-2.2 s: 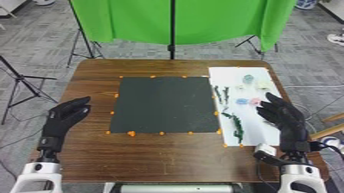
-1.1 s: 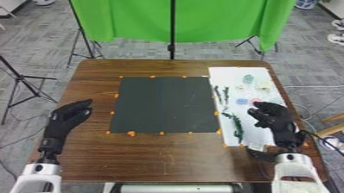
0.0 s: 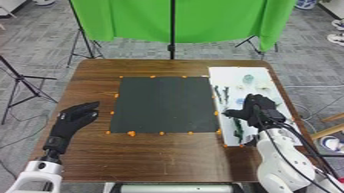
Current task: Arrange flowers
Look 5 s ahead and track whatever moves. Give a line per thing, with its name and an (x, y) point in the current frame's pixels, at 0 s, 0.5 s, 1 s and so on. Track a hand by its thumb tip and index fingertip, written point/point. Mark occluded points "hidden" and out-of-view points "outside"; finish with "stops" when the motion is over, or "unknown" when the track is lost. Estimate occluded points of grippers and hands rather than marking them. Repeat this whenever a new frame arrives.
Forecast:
curved green leafy sprig: (235, 127) (235, 127) (235, 128) (236, 130) (224, 97) (196, 96) (165, 105) (133, 114) (138, 112) (137, 112) (136, 117)
left hand: (97, 114)/(99, 103) (99, 114)/(100, 104) (101, 116)/(102, 105) (102, 116)/(103, 106) (79, 108)/(79, 97) (71, 106)/(69, 96) (68, 106)/(65, 96) (64, 106)/(60, 96) (71, 108)/(67, 97) (73, 109)/(69, 99) (75, 110)/(71, 99)
right hand: (223, 113)/(246, 98) (226, 122)/(242, 108) (229, 130)/(237, 118) (235, 129)/(237, 120) (225, 96)/(230, 92) (196, 95)/(202, 91) (164, 105)/(170, 100) (132, 115)/(139, 108) (137, 112)/(143, 108) stops

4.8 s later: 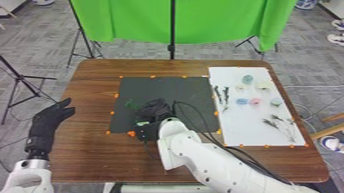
branching olive-green sprig: (281, 127) (281, 127) (281, 127) (281, 127) (281, 127) (281, 127) hidden hidden (281, 127) (280, 127) (271, 122)
right hand: (136, 114)/(141, 109) (136, 112)/(144, 108) (136, 111)/(145, 108) (133, 115)/(141, 111) (130, 120)/(138, 114) (132, 115)/(138, 110) (198, 60)/(203, 53) (232, 88)/(241, 79) (266, 115)/(280, 105) (281, 130)/(293, 121) (276, 124)/(282, 121)

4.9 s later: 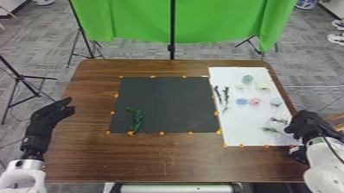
branching olive-green sprig: (279, 128) (238, 99) (211, 103) (185, 107) (171, 111) (168, 117) (167, 120) (167, 120) (167, 120) (168, 118) (170, 116)
left hand: (74, 109)/(71, 98) (76, 110)/(74, 100) (78, 112)/(75, 101) (80, 113)/(77, 102) (82, 114)/(80, 103) (82, 114)/(80, 103) (82, 115)/(81, 104) stops
right hand: (285, 130)/(291, 125) (241, 101)/(247, 103) (214, 106)/(219, 106) (186, 110)/(191, 110) (171, 114)/(176, 114) (168, 116)/(172, 117) (167, 114)/(169, 120) (172, 114)/(175, 122) (174, 117)/(179, 125) (175, 113)/(181, 121) (182, 102)/(186, 109)

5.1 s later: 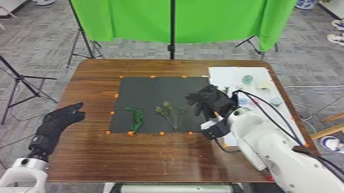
right hand: (186, 97)/(189, 103) (192, 92)/(198, 98) (177, 109)/(185, 118) (168, 111)/(176, 120) (164, 112)/(172, 122) (171, 107)/(180, 111) (190, 89)/(205, 82) (211, 88)/(226, 77) (215, 94)/(230, 84) (214, 98)/(226, 87) (213, 99)/(218, 90)

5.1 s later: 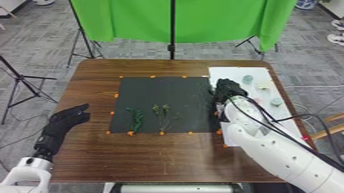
dark green forked sprig: (214, 97) (215, 95) (197, 95) (195, 103) (193, 111) (192, 114) (191, 116) (187, 117) stops
right hand: (213, 99)/(216, 91) (216, 98)/(219, 92) (197, 99)/(202, 93) (196, 107)/(200, 101) (194, 115)/(198, 109) (192, 118)/(196, 113) (190, 119)/(194, 114) (185, 118)/(191, 114) (179, 110)/(187, 109) (174, 121)/(180, 117) (184, 109)/(188, 105)

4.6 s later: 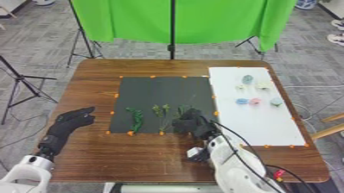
left hand: (94, 118)/(94, 108) (94, 118)/(94, 108) (94, 118)/(94, 108) (95, 118)/(95, 108) (96, 118)/(96, 108) (90, 115)/(90, 104) (72, 112)/(68, 101) (67, 109)/(61, 98) (65, 106)/(59, 96) stops
right hand: (173, 123)/(179, 119) (186, 105)/(191, 102) (210, 96)/(217, 90) (230, 97)/(240, 88) (236, 102)/(243, 94) (239, 102)/(242, 95) (212, 70)/(214, 64) (177, 76)/(178, 69) (141, 92)/(141, 84) (106, 108)/(104, 100) (105, 111)/(102, 102)

